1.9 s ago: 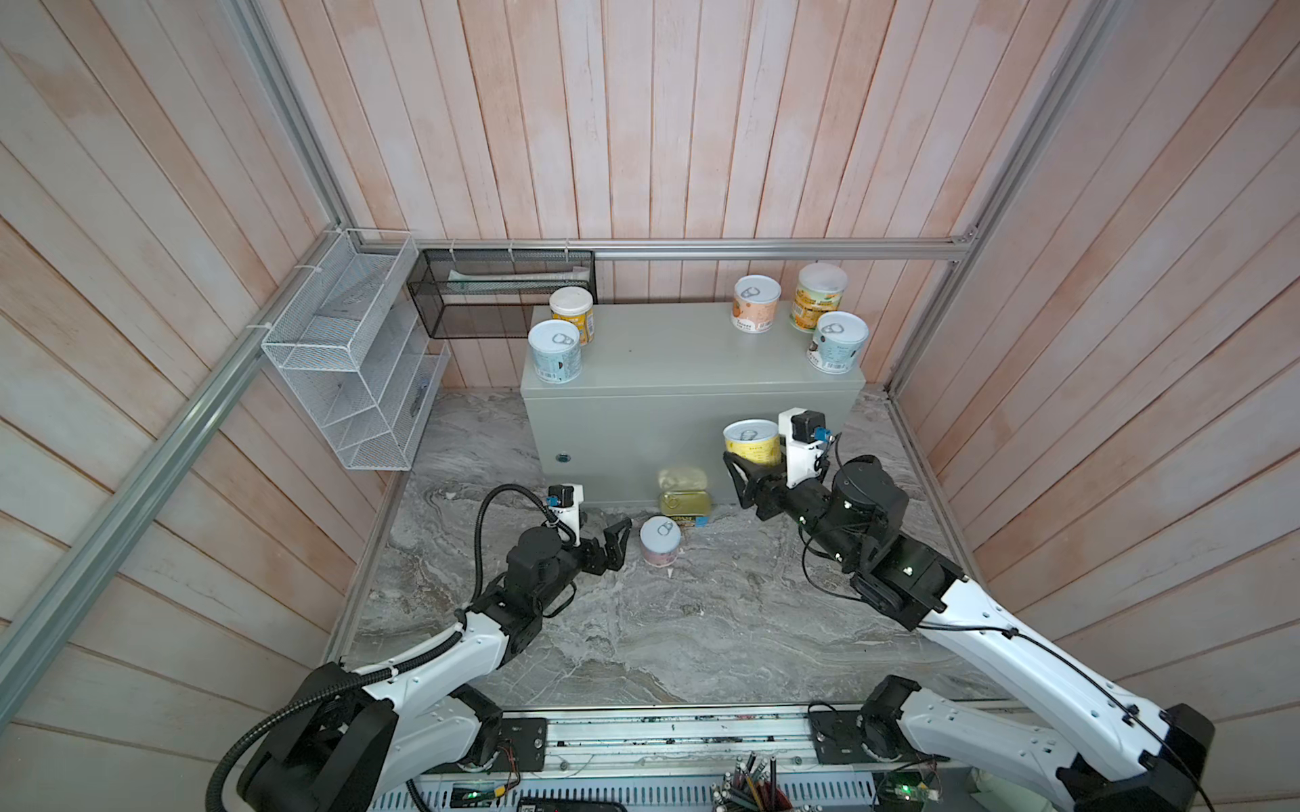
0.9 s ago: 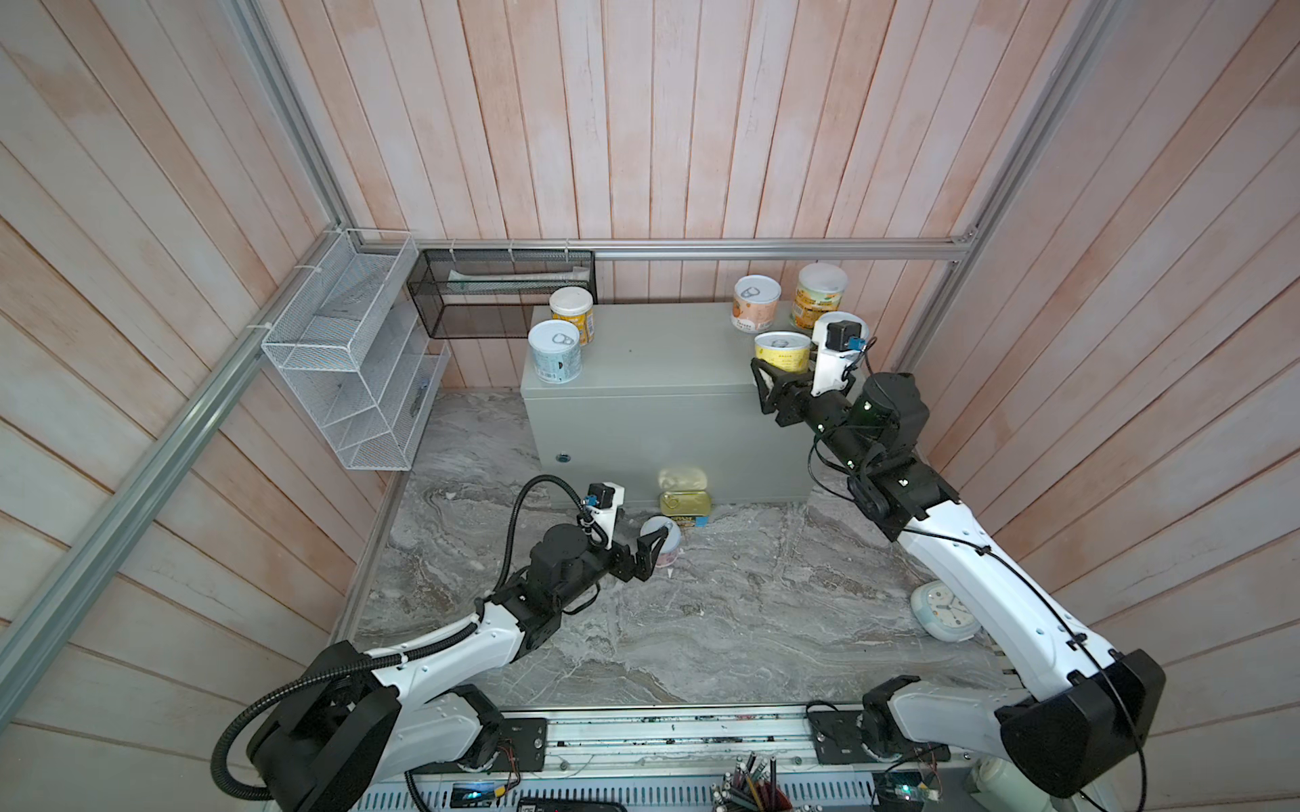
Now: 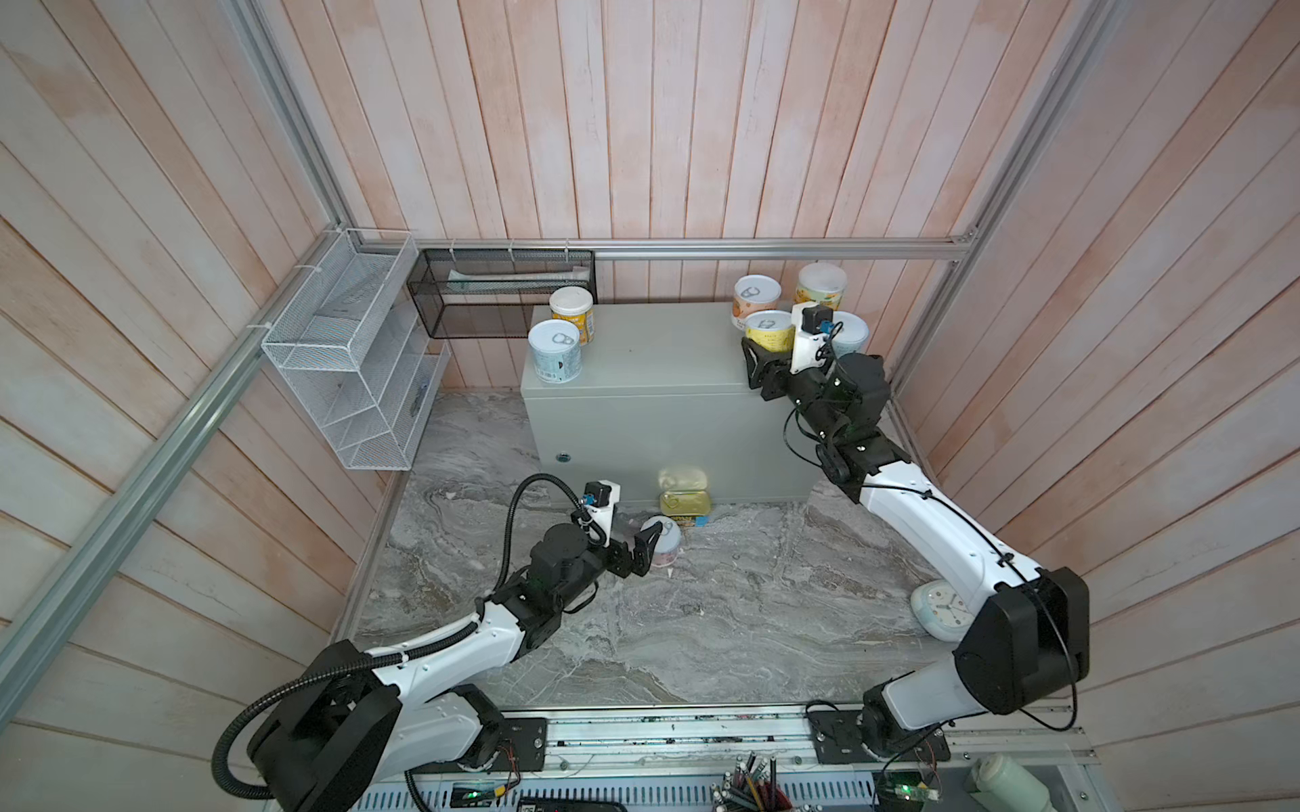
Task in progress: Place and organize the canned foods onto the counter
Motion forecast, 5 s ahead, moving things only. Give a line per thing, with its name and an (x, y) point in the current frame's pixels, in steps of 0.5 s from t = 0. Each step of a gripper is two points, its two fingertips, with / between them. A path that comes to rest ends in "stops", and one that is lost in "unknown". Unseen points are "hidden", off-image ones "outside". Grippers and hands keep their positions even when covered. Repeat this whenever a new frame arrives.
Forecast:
robot's left gripper: (616, 508)/(661, 527) (615, 509)/(659, 526) (613, 511)/(658, 528) (611, 513)/(656, 530) (610, 515)/(656, 531) (610, 515)/(655, 531) (600, 515)/(647, 525) (589, 512)/(637, 518) stops
robot's right gripper: (745, 340)/(782, 329) (747, 331)/(782, 322) (740, 330)/(782, 319) (750, 349)/(793, 338) (733, 381)/(774, 366) (703, 436)/(744, 416) (704, 486)/(740, 477) (667, 524)/(702, 514) (649, 536)/(684, 525) stops

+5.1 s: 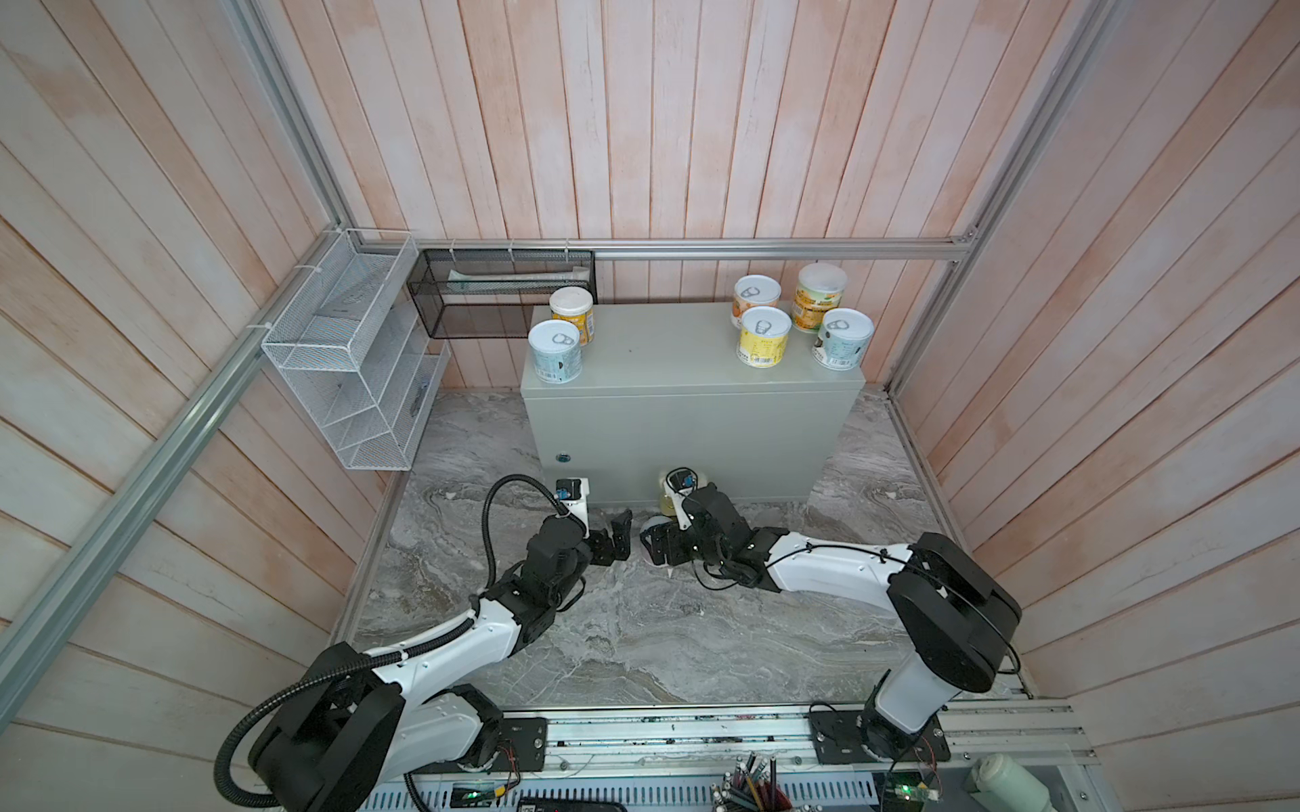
pink can: (660, 540) (660, 540) hidden hidden hidden hidden hidden (685, 516) (692, 521) stops
robot's left gripper: (582, 511)/(630, 514) (581, 511)/(628, 514) (580, 512)/(628, 514) (580, 512)/(628, 514) (581, 514)/(628, 516) (590, 516)/(635, 522) (614, 510)/(656, 530) (661, 513)/(693, 548) (684, 511)/(709, 543) (696, 509)/(720, 540) (698, 509)/(721, 536)
robot's right gripper: (642, 534)/(676, 524) (638, 536)/(671, 525) (636, 534)/(667, 523) (634, 531)/(666, 521) (634, 530)/(664, 520) (642, 524)/(671, 514) (674, 502)/(702, 494) (676, 512)/(701, 502) (683, 518)/(705, 508) stops

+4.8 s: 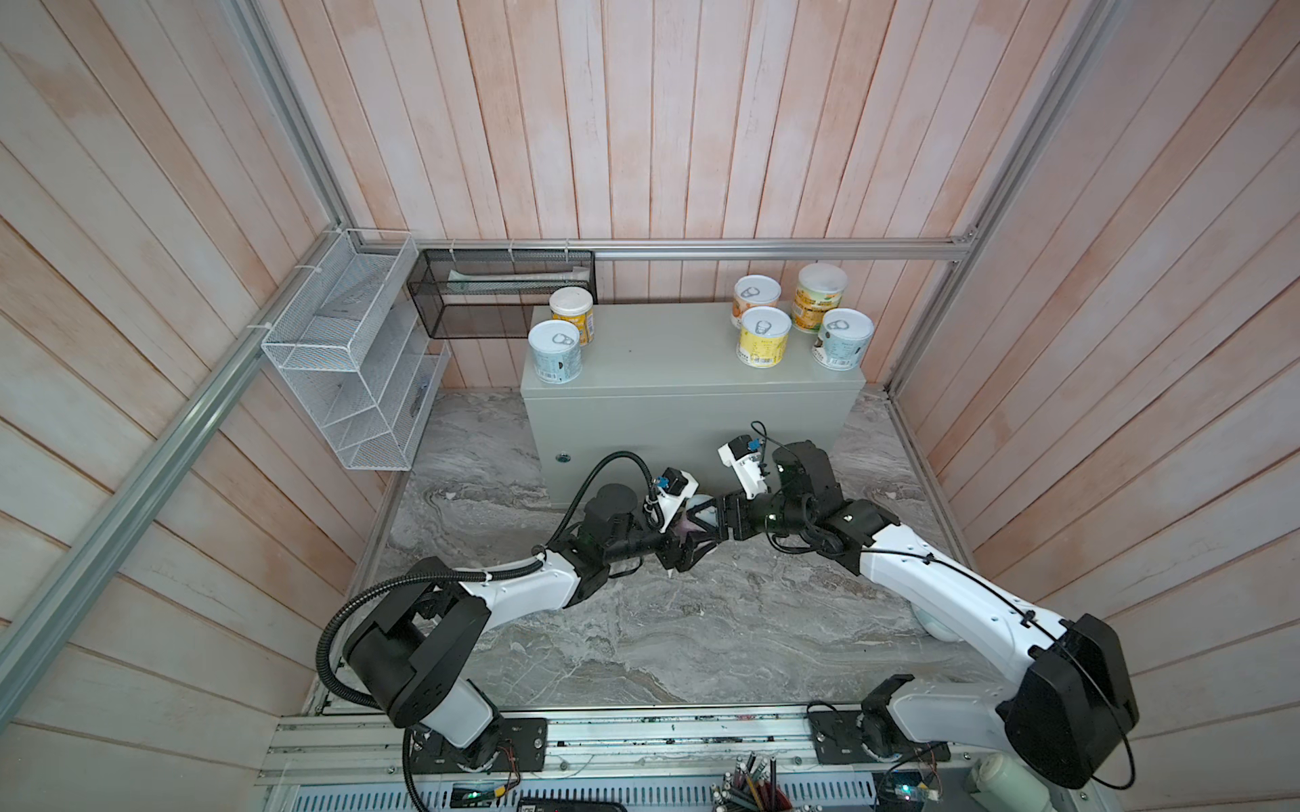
pink can: (697, 520) (697, 518) (693, 499) (704, 453) (685, 383) (658, 343) (660, 329) stops
robot's left gripper: (697, 508)/(721, 537) (695, 507)/(719, 532) (686, 492)/(713, 511) (699, 448)/(731, 470) (669, 353)/(714, 368) (630, 333)/(674, 343) (632, 318)/(674, 325) (642, 314)/(683, 321) (640, 320)/(695, 330) (640, 336)/(697, 347) (624, 358)/(684, 371)
robot's right gripper: (689, 514)/(711, 506) (687, 511)/(710, 502) (712, 504)/(742, 488) (749, 504)/(784, 487) (755, 507)/(791, 489) (753, 513)/(790, 493) (751, 513)/(789, 493) (751, 512)/(790, 493) (749, 517)/(788, 499) (746, 519)/(787, 504) (740, 520)/(778, 509)

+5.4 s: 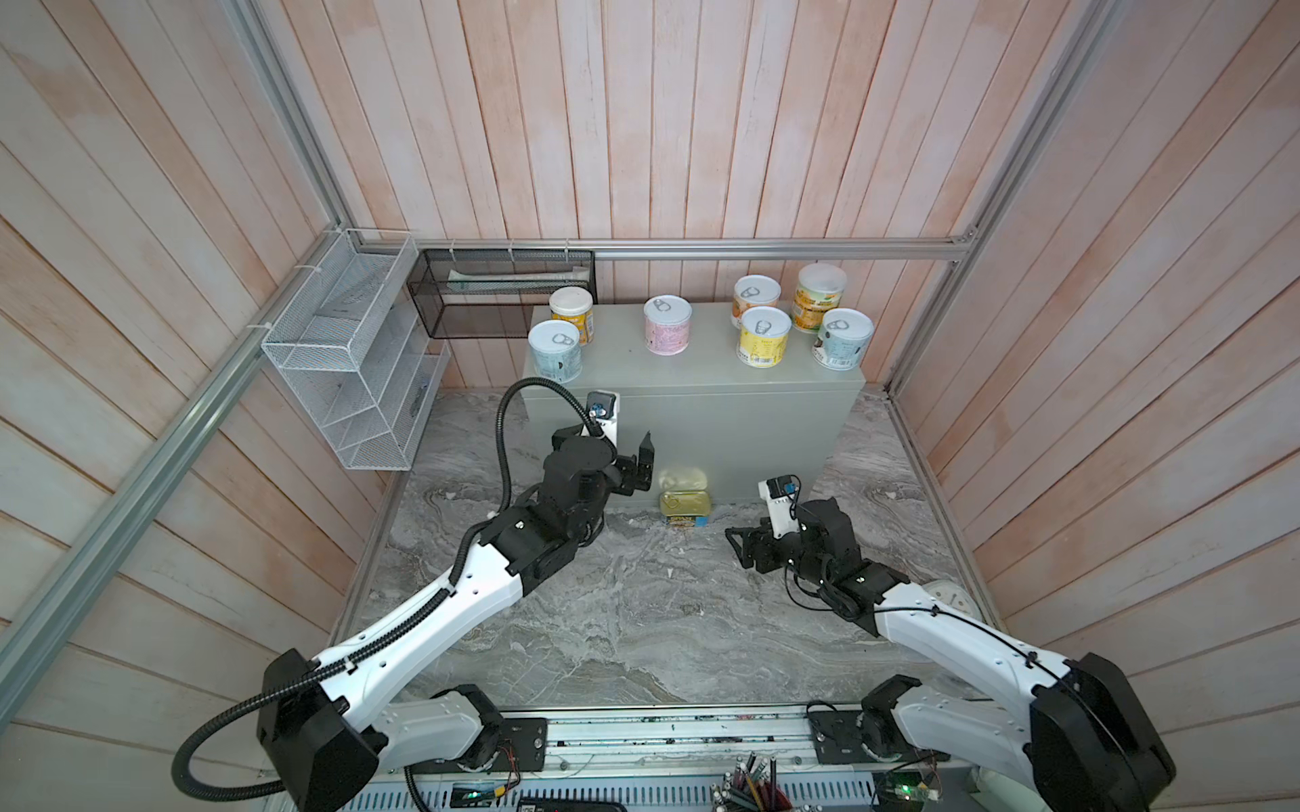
robot's left gripper: (589, 426)/(648, 437) (569, 469)/(626, 480) (575, 473)/(630, 486) (573, 479)/(627, 494) (568, 484)/(622, 498) (564, 488)/(619, 502) stops
robot's right gripper: (728, 529)/(759, 520) (709, 516)/(729, 509) (700, 507)/(715, 503) (695, 517)/(707, 514) (684, 514)/(703, 502) (673, 516)/(688, 504) (667, 524)/(681, 513) (660, 532)/(672, 523) (662, 508)/(682, 495) (675, 528)/(695, 512) (681, 533)/(702, 515)

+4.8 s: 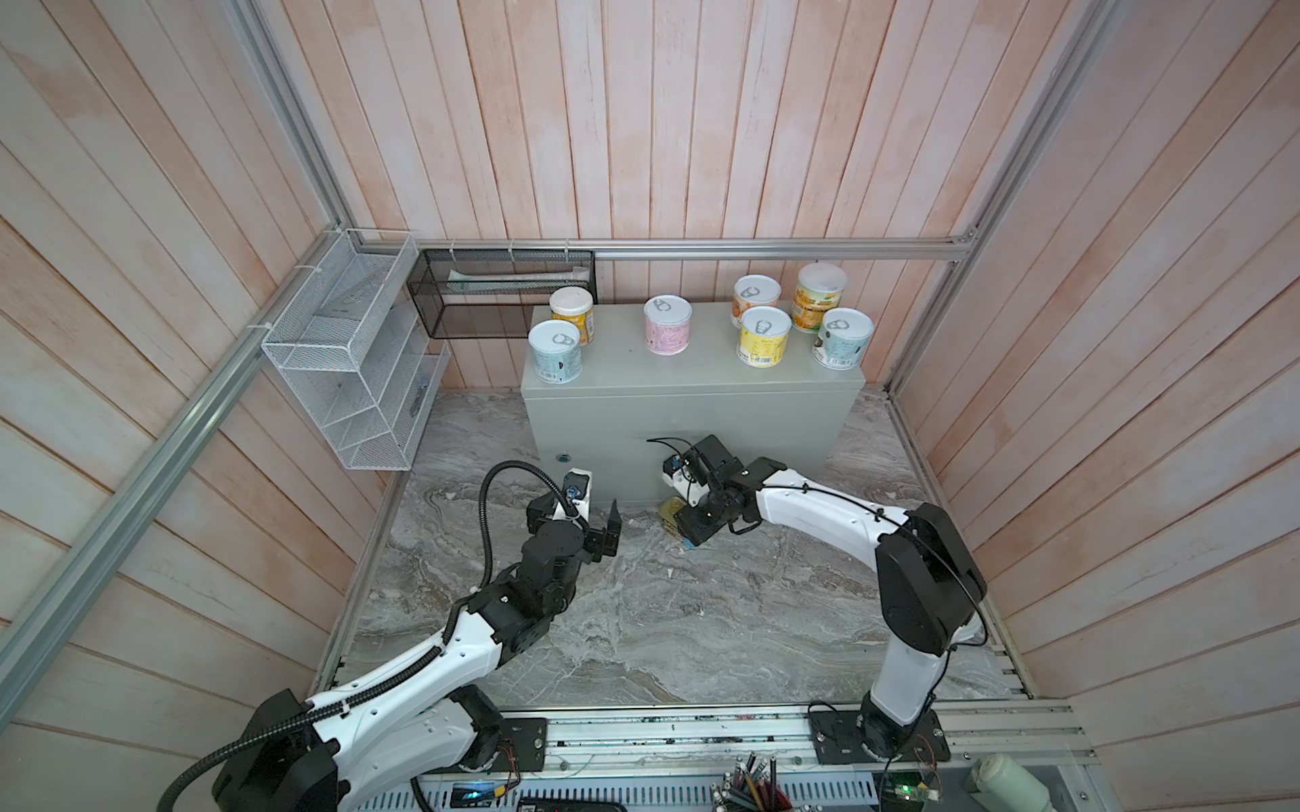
gold and blue rectangular tin: (682, 524) (684, 520) (687, 524) (691, 534) (695, 540) stops
robot's right gripper: (680, 529)/(701, 513) (681, 532)/(703, 513) (678, 537)/(695, 521) (671, 556)/(686, 542) (671, 529)/(697, 514) (673, 531)/(705, 521) (675, 541)/(705, 532) (680, 536)/(711, 525) (683, 538)/(714, 525) (686, 545)/(709, 534) (686, 549)/(708, 537)

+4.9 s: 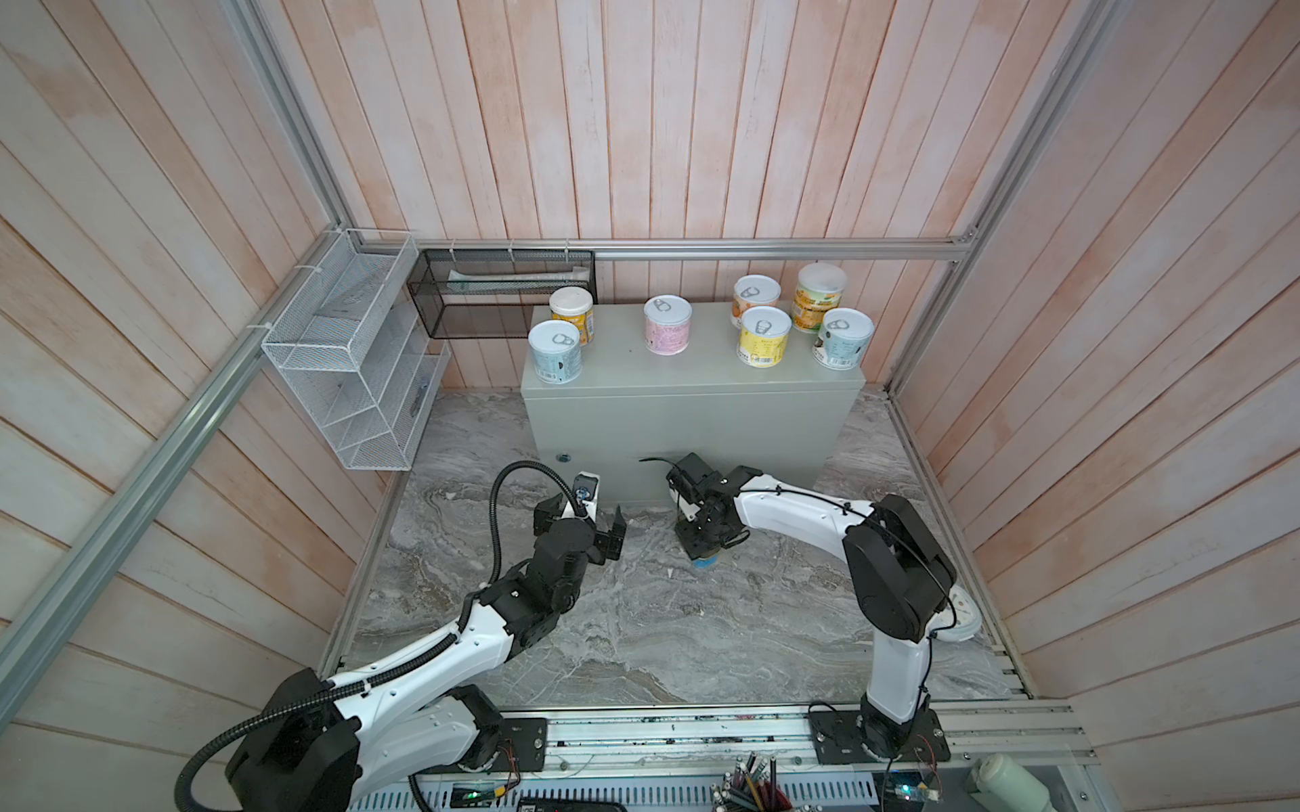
gold and blue rectangular tin: (701, 542) (701, 537) (711, 513) (739, 473) (727, 416) (703, 359) (706, 356) (697, 350) (689, 351) stops
robot's right gripper: (687, 546)/(708, 535) (687, 544)/(709, 532) (699, 527)/(723, 514) (728, 490)/(754, 477) (716, 440)/(743, 425) (687, 369)/(716, 355) (700, 370)/(728, 357) (684, 368)/(710, 352) (672, 369)/(702, 348) stops

